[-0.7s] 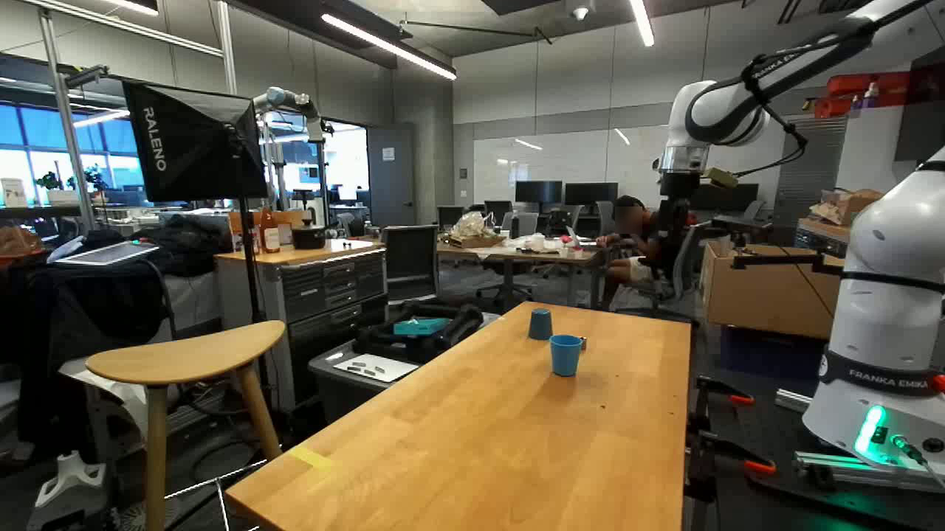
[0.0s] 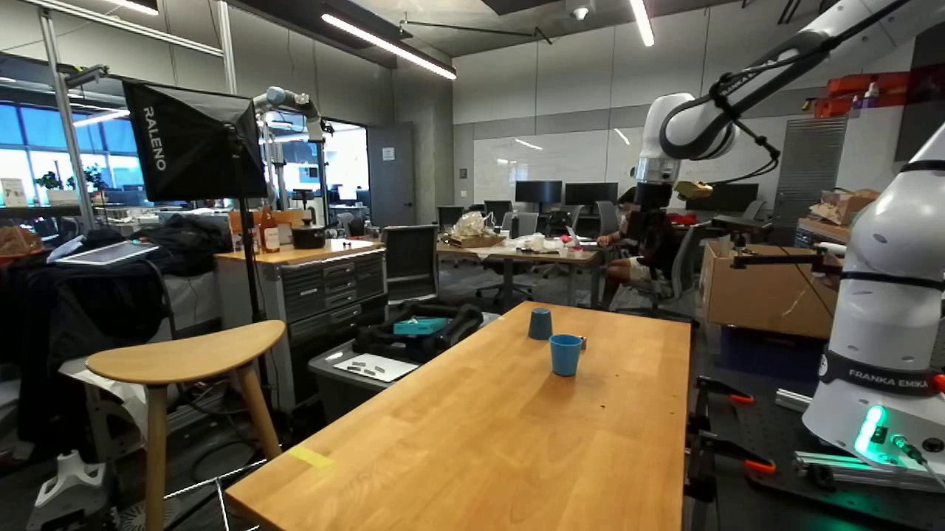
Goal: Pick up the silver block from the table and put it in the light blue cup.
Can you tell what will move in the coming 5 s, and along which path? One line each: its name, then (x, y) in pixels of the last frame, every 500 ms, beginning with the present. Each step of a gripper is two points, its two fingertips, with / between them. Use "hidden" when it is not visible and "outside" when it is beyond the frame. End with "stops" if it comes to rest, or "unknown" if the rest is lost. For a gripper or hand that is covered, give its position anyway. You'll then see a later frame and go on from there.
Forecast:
silver block: (580, 344) (580, 344) (580, 344) (580, 344) (580, 344) (580, 344) (580, 344) (584, 330) (586, 316) (579, 317) (569, 329)
gripper: (649, 249)/(635, 254) (615, 271)/(595, 278) (592, 295)/(570, 303) (596, 307)/(574, 317) (600, 331)/(577, 342) (592, 345)/(579, 349) (584, 344)/(576, 346) (588, 334)/(580, 337) (593, 316)/(586, 318) (583, 321)/(576, 322) (573, 332)/(566, 333)

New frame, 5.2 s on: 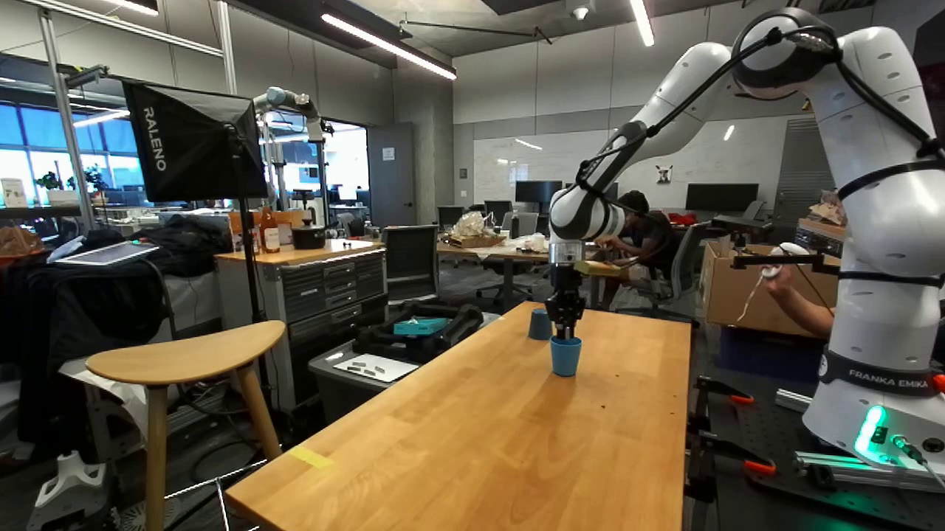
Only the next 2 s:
gripper: (570, 337)/(563, 339) (569, 342)/(557, 345) (561, 337)/(558, 338) (575, 296)/(572, 297) (607, 251)/(599, 259)

